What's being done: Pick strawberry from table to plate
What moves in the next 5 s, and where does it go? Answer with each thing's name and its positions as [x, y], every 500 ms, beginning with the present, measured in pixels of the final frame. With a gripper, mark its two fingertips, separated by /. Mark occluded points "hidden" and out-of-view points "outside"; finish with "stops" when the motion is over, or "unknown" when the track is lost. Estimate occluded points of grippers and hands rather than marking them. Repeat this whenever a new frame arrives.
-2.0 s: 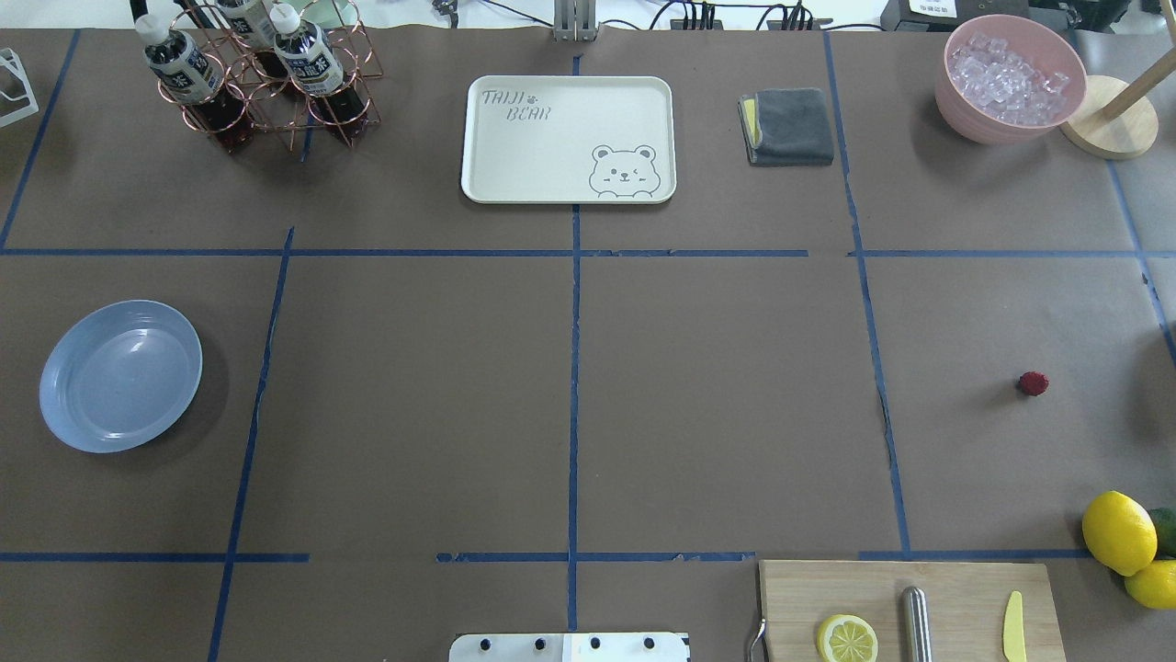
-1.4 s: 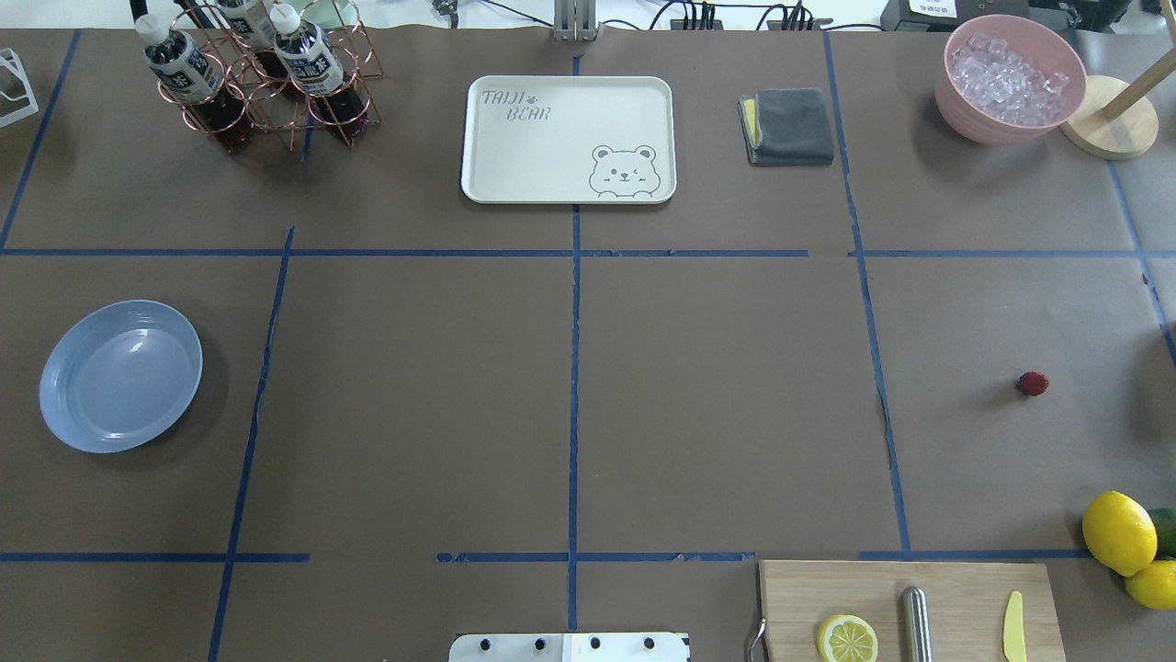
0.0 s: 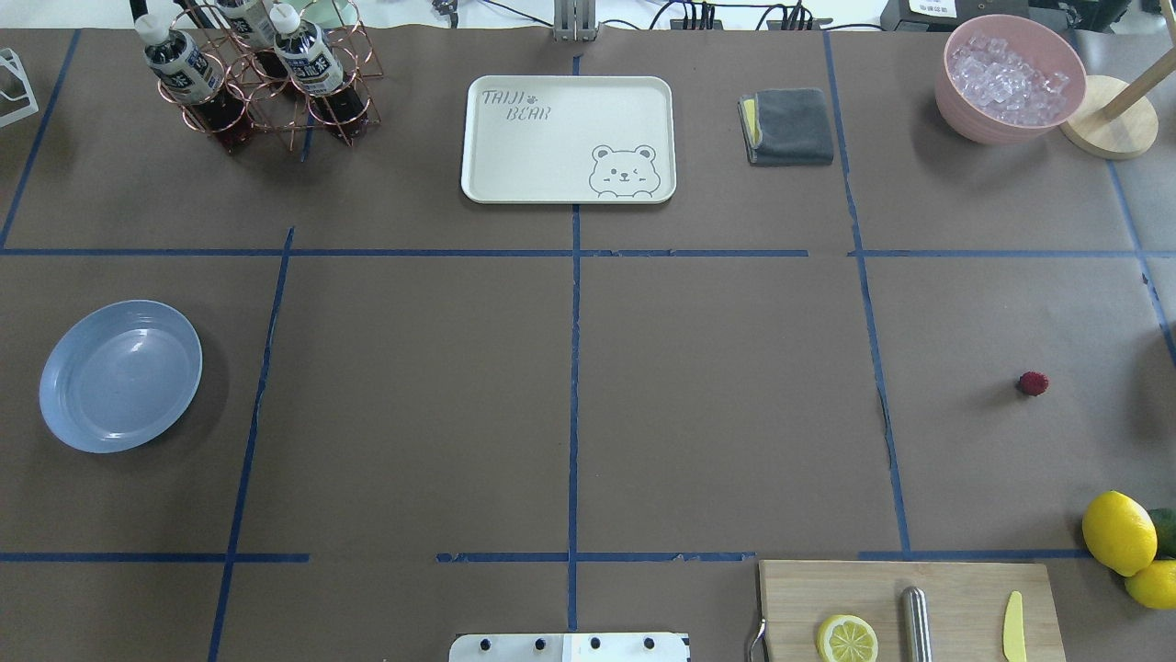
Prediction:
blue plate: [121, 375] [121, 375] [121, 375] [131, 376] [141, 377] [203, 355] [414, 333] [570, 372] stops
robot's left gripper: outside outside [13, 334]/[55, 355] [53, 350]/[90, 368] [83, 358]/[90, 362] [135, 334]/[138, 334] [334, 337]/[337, 336] [490, 384]/[493, 383] [504, 387]/[508, 386] [508, 385]/[511, 384] [495, 378]/[536, 369]

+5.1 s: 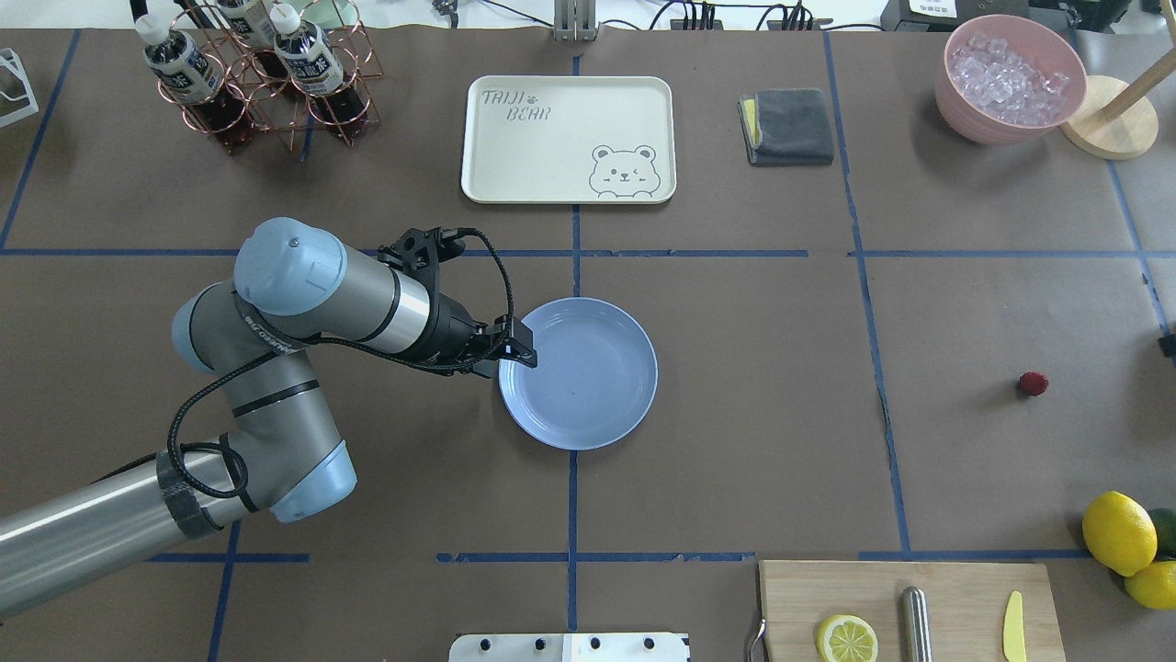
red strawberry: [1033, 383] [1033, 383] [1033, 383] [1033, 383] [1033, 383] [1033, 383] [1007, 373] [948, 355] [721, 350] [624, 348] [577, 348]
robot's left gripper: [496, 375]/[536, 366] [491, 356]/[532, 345] [489, 351]/[530, 340] [489, 350]/[529, 340] [488, 350]/[530, 339] [489, 350]/[532, 339] [489, 350]/[531, 339] [474, 349]/[516, 338] [403, 321]/[445, 309] [312, 321]/[352, 318] [262, 318]/[303, 319]
robot's right gripper: [1165, 350]/outside [1070, 372]/[1137, 370] [1015, 368]/[1076, 368] [1002, 374]/[1056, 374] [998, 380]/[1048, 379] [1005, 385]/[1039, 384] [1001, 380]/[1022, 379] [884, 344]/[906, 349] [702, 342]/[725, 351] [583, 333]/[605, 344] [561, 347]/[584, 358]

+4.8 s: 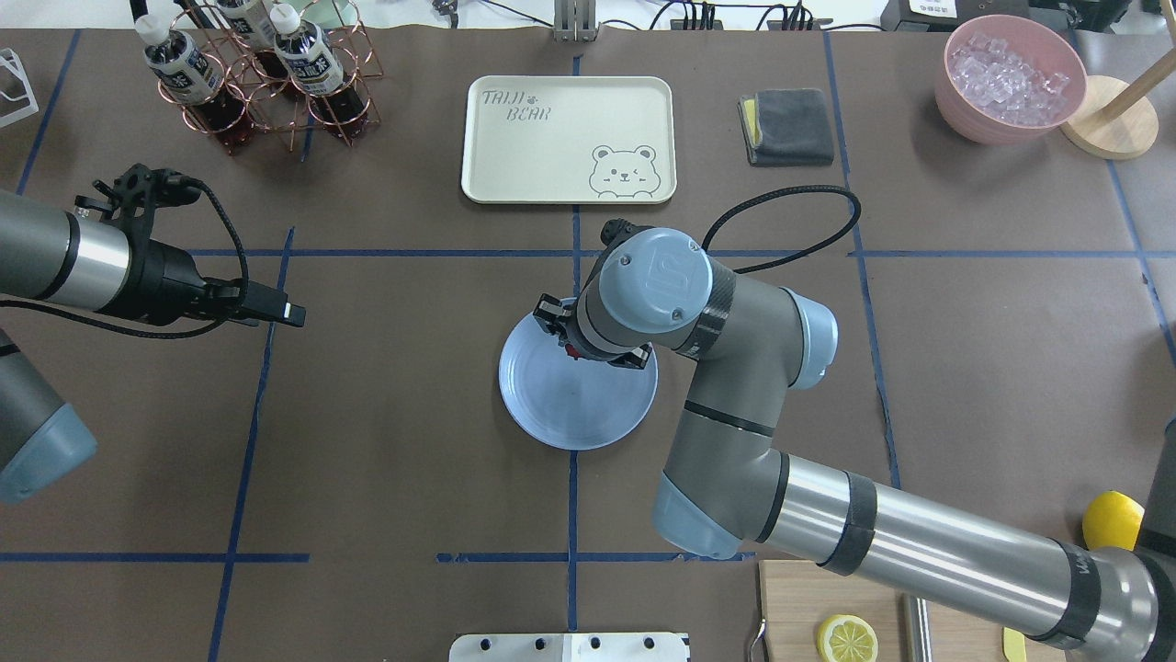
robot's left gripper: [270, 318]/[310, 319] [261, 317]/[303, 319] [261, 317]/[304, 318] [257, 318]/[301, 319] [256, 319]/[299, 320] [254, 320]/[297, 321] [209, 325]/[250, 335] [77, 296]/[116, 317] outside outside outside
robot's right gripper: [562, 340]/[585, 351] [564, 358]/[586, 368] [566, 363]/[588, 373] [567, 364]/[589, 374] [543, 351]/[602, 379] [578, 331]/[642, 361] [792, 327]/[860, 348] [1029, 319]/[1100, 324] outside outside outside

